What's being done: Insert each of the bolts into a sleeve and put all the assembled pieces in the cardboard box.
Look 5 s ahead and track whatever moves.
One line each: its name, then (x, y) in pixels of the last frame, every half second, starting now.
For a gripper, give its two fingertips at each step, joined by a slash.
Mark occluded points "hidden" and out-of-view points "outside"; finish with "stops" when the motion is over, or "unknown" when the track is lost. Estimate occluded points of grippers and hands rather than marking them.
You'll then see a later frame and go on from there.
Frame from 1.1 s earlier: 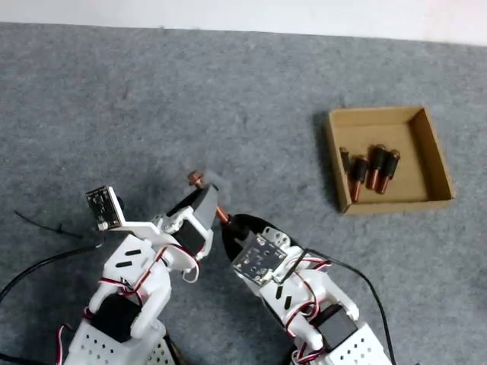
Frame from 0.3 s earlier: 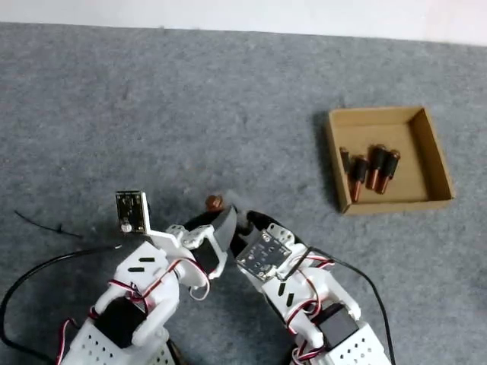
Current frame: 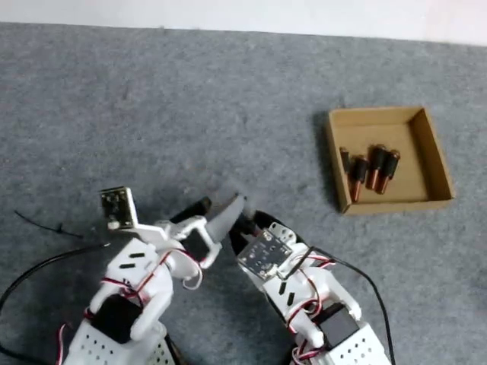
copper bolt: (245, 224) (254, 217) (301, 189) (358, 175) (384, 168) (421, 161) (401, 175) stops
black sleeve: (245, 224) (253, 216) (301, 189) (359, 172) (377, 166) hidden hidden hidden (403, 168) stops
left gripper: (208, 201)/(243, 196) (180, 189)/(213, 174) (146, 176)/(155, 169) (123, 170)/(131, 164) (123, 170)/(131, 164) (123, 170)/(131, 164) (123, 170)/(131, 164) (123, 170)/(131, 164) (142, 170)/(150, 164) (170, 182)/(179, 179) (185, 196)/(192, 196)
right gripper: (234, 227)/(253, 213) (241, 217)/(256, 204) (289, 185)/(309, 179) (346, 169)/(370, 167) (370, 162)/(391, 163) (416, 155)/(432, 158) (395, 164)/(416, 169) (378, 157)/(401, 162) (352, 167)/(365, 169) (324, 215)/(331, 212) (327, 201)/(333, 197)

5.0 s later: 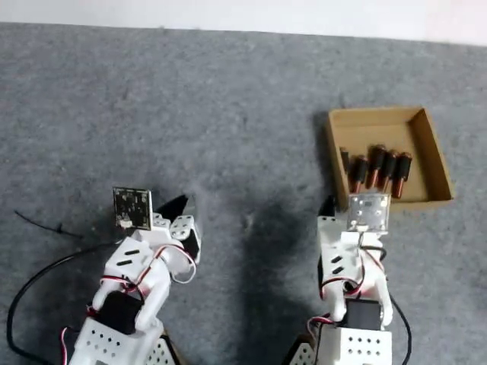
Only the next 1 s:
left gripper: (185, 196)/(192, 196) (180, 240)/(186, 242) (179, 252)/(185, 253)
right gripper: (327, 201)/(333, 197) (307, 244)/(314, 243) (307, 253)/(314, 252)

